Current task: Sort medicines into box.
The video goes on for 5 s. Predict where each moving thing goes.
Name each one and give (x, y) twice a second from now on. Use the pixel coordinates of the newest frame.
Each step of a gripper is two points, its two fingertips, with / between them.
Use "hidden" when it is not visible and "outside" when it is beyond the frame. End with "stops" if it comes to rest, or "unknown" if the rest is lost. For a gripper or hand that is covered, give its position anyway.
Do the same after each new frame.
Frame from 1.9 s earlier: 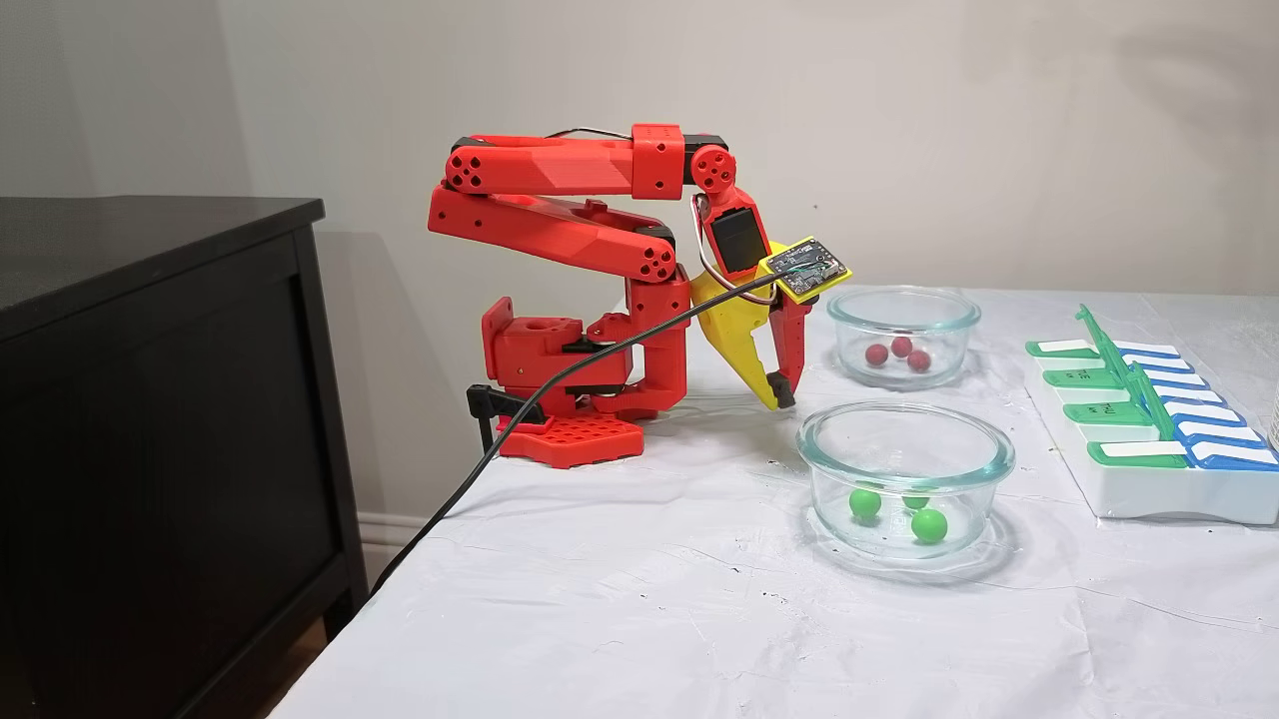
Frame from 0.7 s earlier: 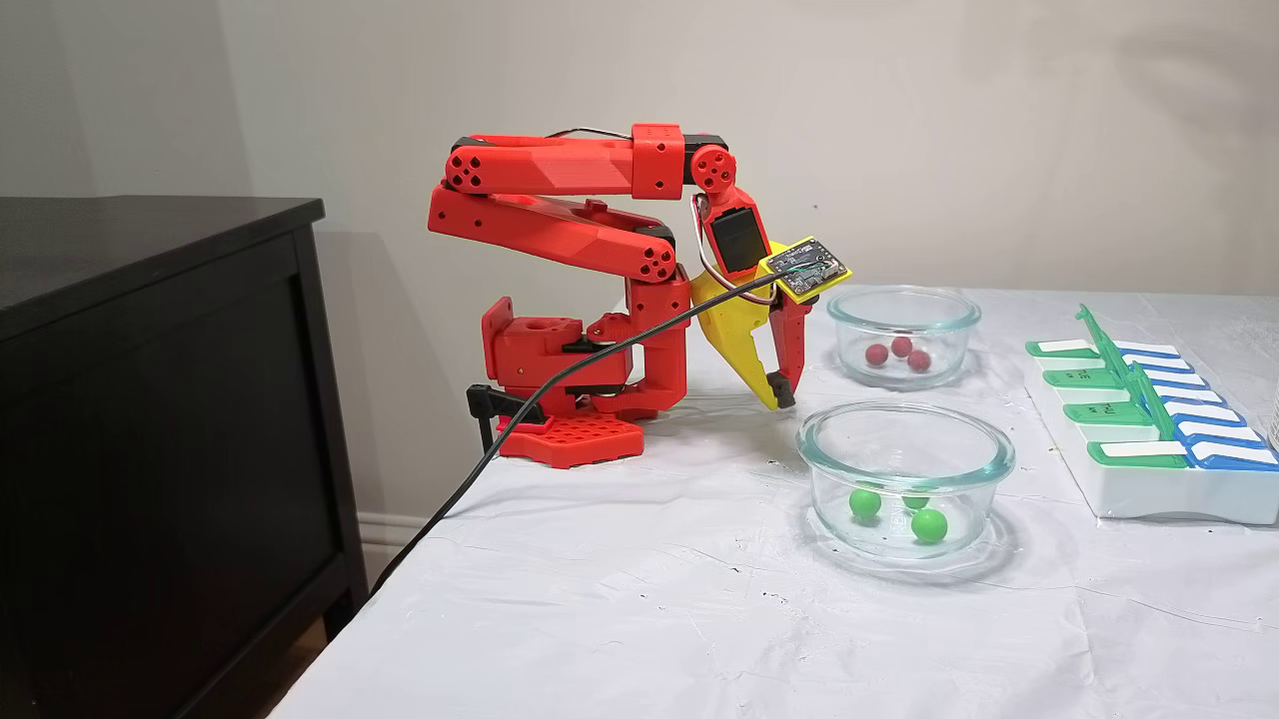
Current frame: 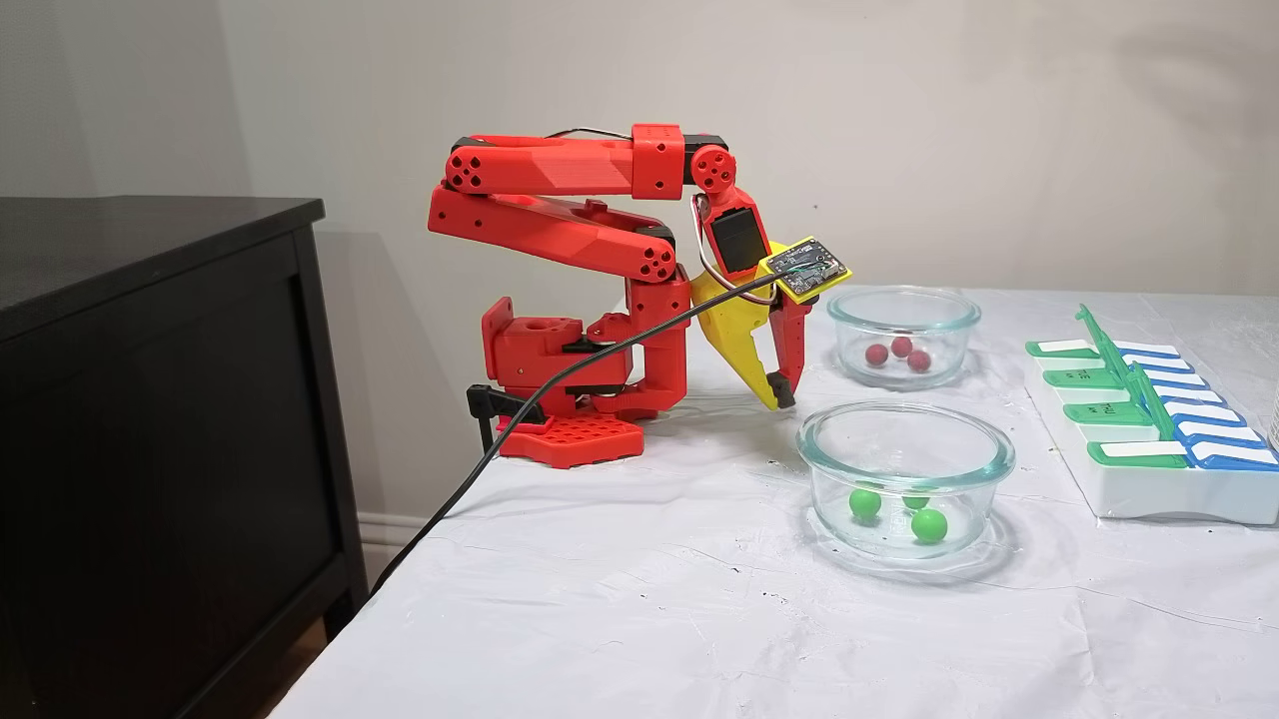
yellow and red gripper: (773, 407)/(787, 403) (773, 407)/(787, 403) (773, 405)/(789, 401) (826, 318)/(841, 312) (854, 271)/(868, 263) (865, 250)/(879, 242) (867, 276)/(883, 270) (869, 290)/(890, 282) (869, 308)/(891, 297) (868, 328)/(890, 314) (867, 347)/(889, 332)

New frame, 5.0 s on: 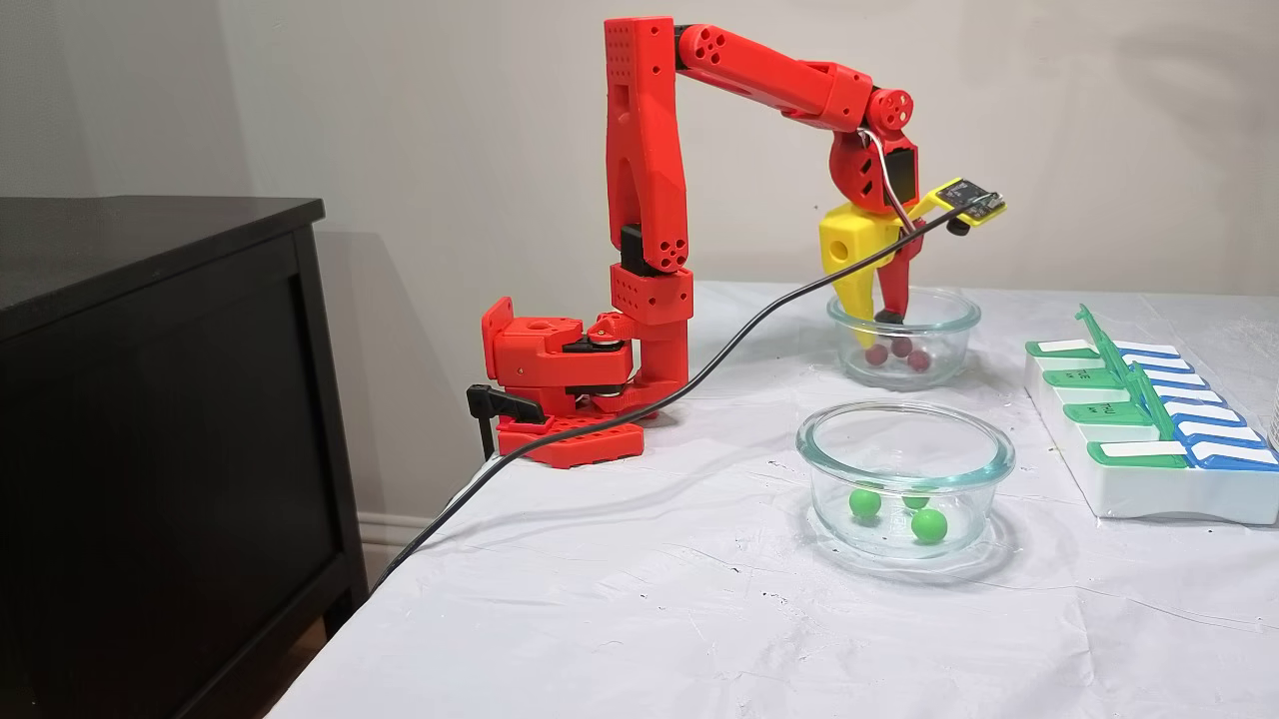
red ball: (875, 354) (874, 354) (873, 354) (867, 353) (866, 348) (891, 331) (916, 314) (965, 296) (1033, 296) (1052, 331) hidden
red ball: (901, 346) (903, 346) (905, 346) (898, 345) (890, 344) (883, 344) (876, 344) stops
red ball: (917, 359) (916, 359) (915, 359) (904, 358) (891, 358) (880, 359) (868, 361) stops
yellow and red gripper: (867, 347)/(889, 332) (865, 355)/(889, 340) (862, 362)/(889, 348) (854, 363)/(883, 348) (852, 358)/(882, 345) (878, 340)/(906, 330) (904, 322)/(929, 315) (954, 306)/(978, 298) (1022, 308)/(1048, 296) (1042, 345)/(1066, 331) (1055, 361)/(1082, 339)

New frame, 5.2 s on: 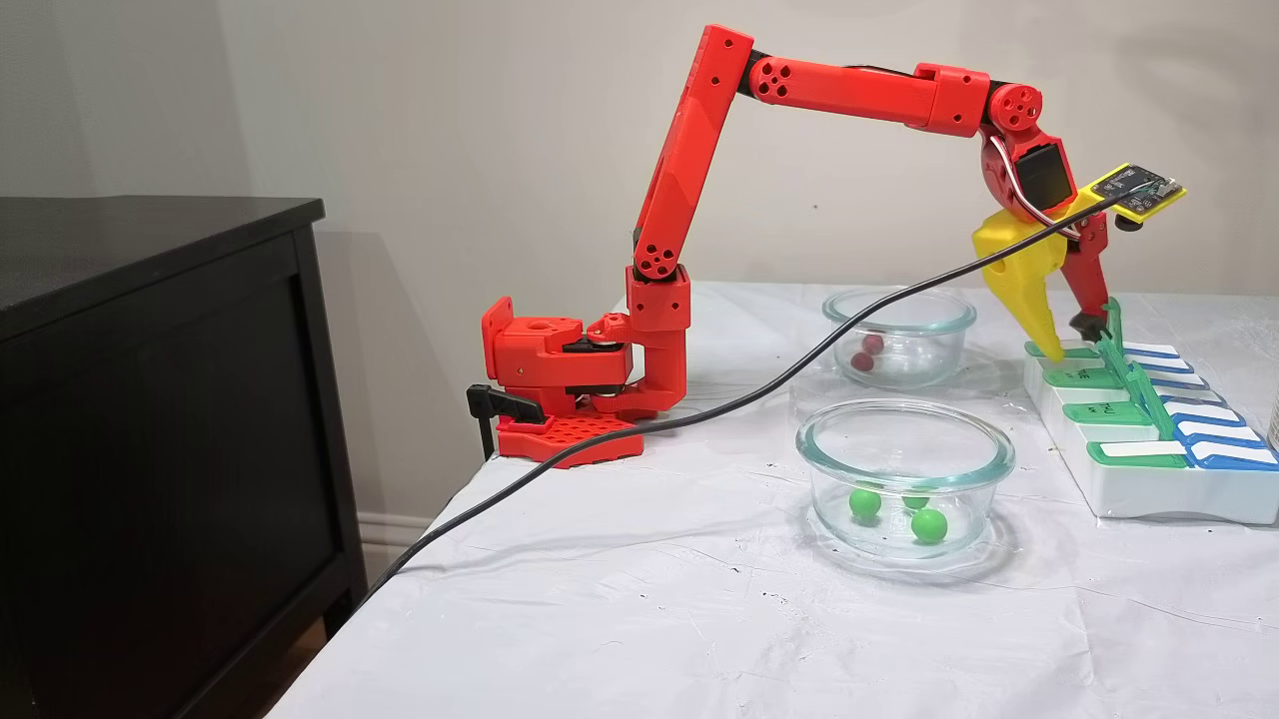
red ball: (871, 344) (871, 344) (871, 344) (871, 344) (871, 344) (871, 344) (870, 344) (869, 344) (865, 344) (860, 344) (915, 318)
yellow and red gripper: (1059, 364)/(1089, 336) (1013, 310)/(1029, 306) (921, 296)/(937, 296) (867, 310)/(897, 308) (847, 316)/(882, 313) (845, 324)/(882, 319) (846, 333)/(884, 325) (847, 342)/(887, 332) (846, 345)/(880, 337) (844, 349)/(873, 342) (900, 327)/(928, 318)

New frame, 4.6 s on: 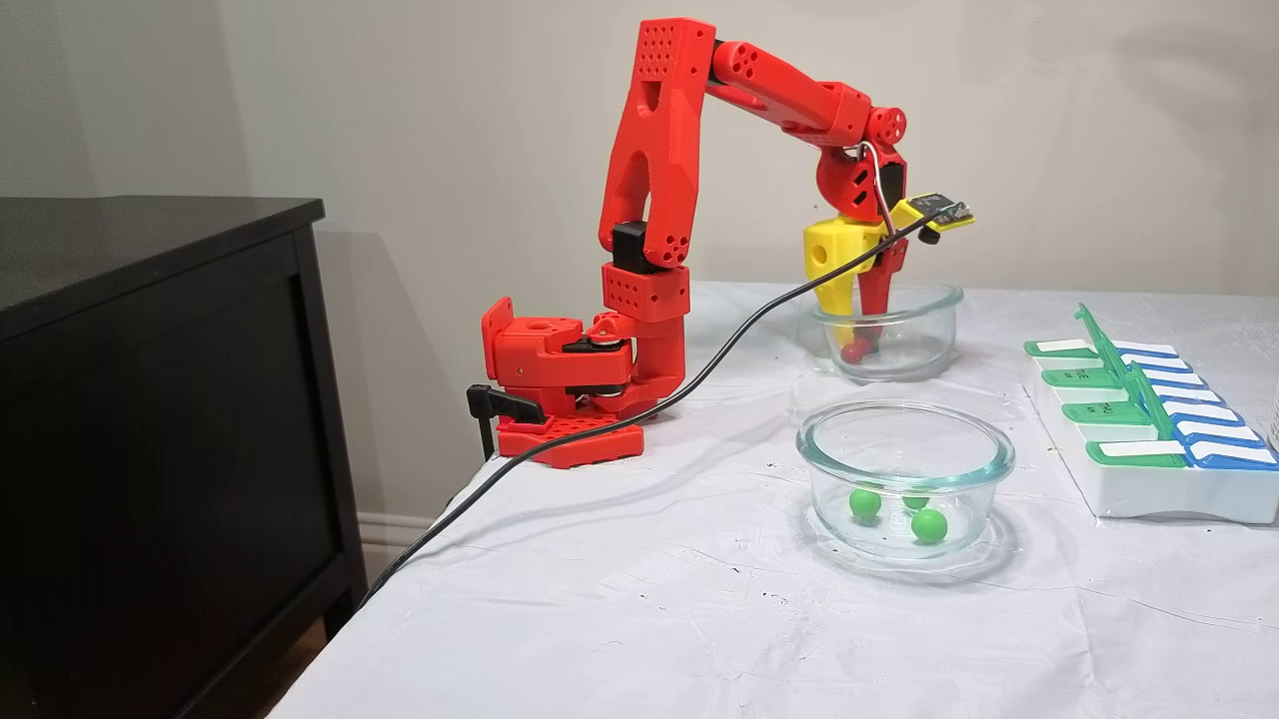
red ball: (859, 344) (929, 311) (999, 279) (1044, 282) (1052, 329) (1068, 342) hidden hidden hidden hidden hidden
yellow and red gripper: (843, 350)/(871, 344) (914, 321)/(942, 312) (985, 293)/(1013, 281) (1029, 298)/(1059, 284) (1036, 345)/(1067, 331) (1052, 360)/(1082, 344) (1068, 381)/(1102, 360) (1037, 392)/(1076, 374) (965, 357)/(995, 347) (881, 300)/(895, 296) (871, 322)/(885, 315)

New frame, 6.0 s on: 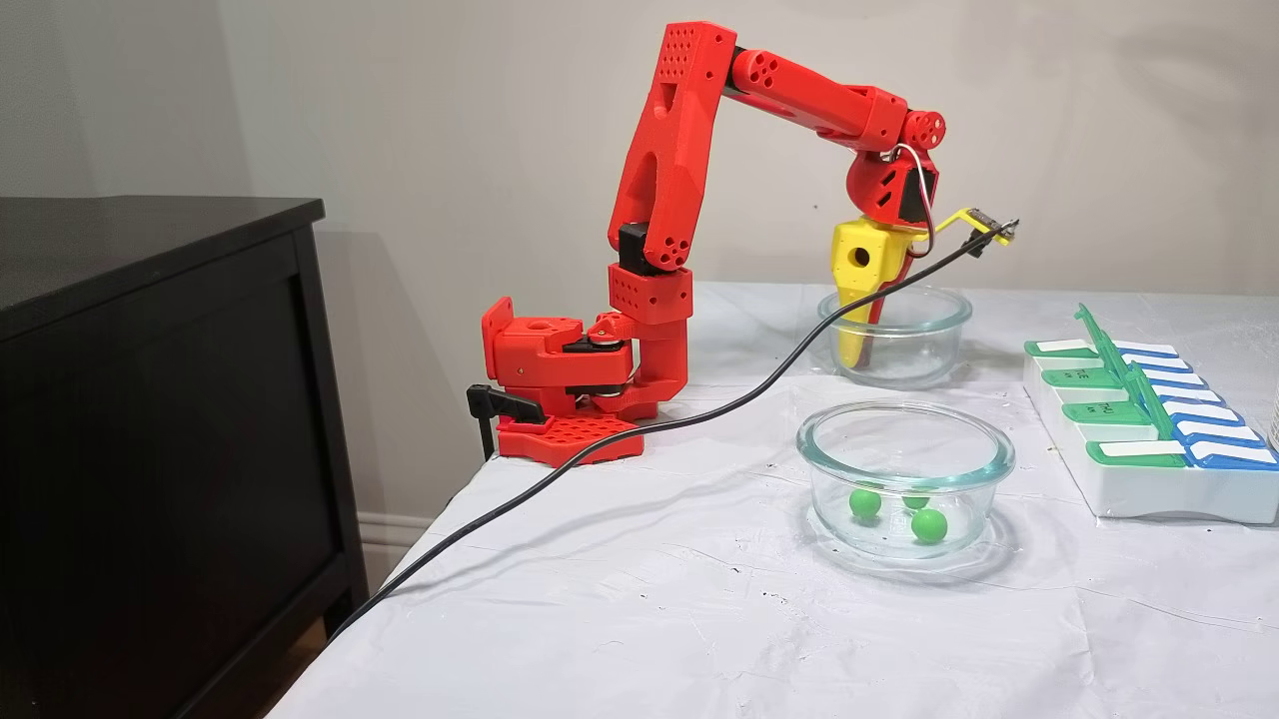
red ball: (855, 355) (954, 323) (1053, 290) (1065, 357) (1085, 402) (1120, 420) (1130, 406) (1125, 409) hidden hidden hidden
yellow and red gripper: (849, 367)/(865, 354) (945, 338)/(967, 321) (1040, 308)/(1069, 288) (1049, 371)/(1081, 357) (1069, 418)/(1102, 403) (1104, 438)/(1138, 420) (1114, 424)/(1148, 408) (1110, 427)/(1146, 411) (1099, 425)/(1143, 406) (1032, 405)/(1061, 397) (944, 407)/(963, 407)

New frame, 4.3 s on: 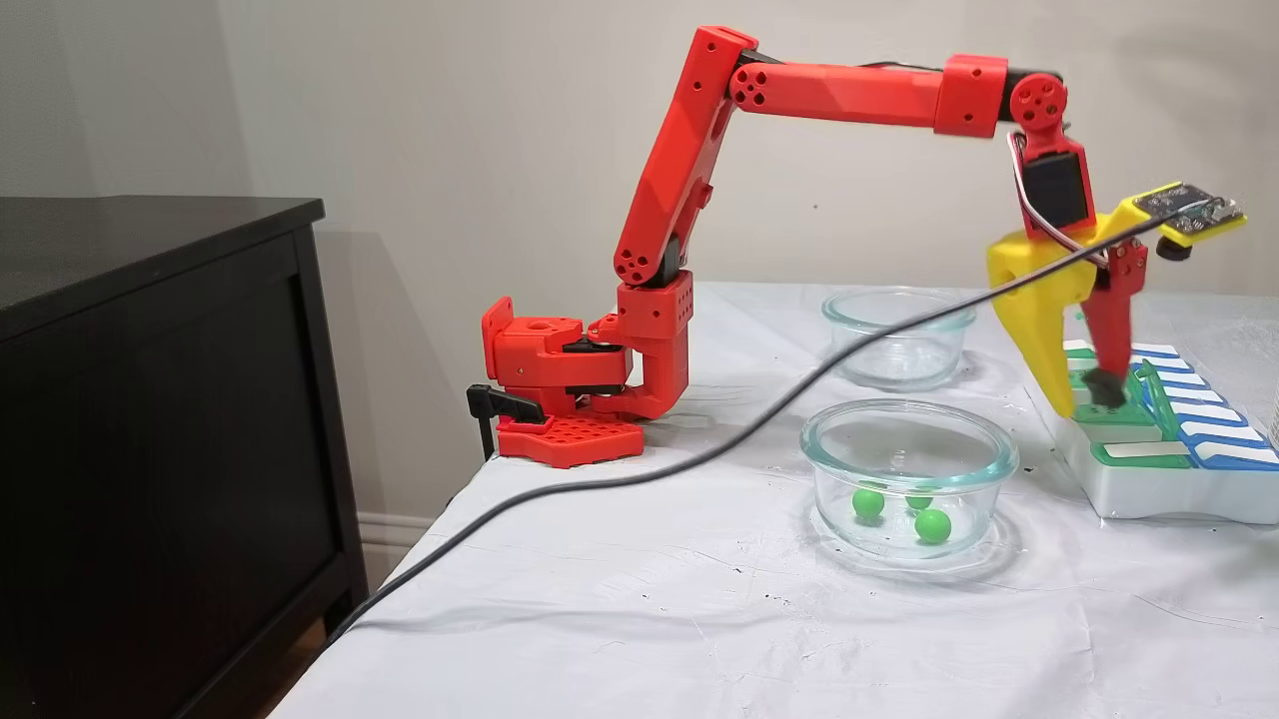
yellow and red gripper: (1067, 417)/(1109, 403) (988, 396)/(1007, 395) (903, 419)/(926, 421) (891, 447)/(932, 447) (890, 459)/(937, 457) (890, 470)/(942, 467) (885, 483)/(939, 476) (883, 491)/(937, 483) (880, 495)/(935, 489) (878, 499)/(929, 495) (879, 499)/(923, 493)

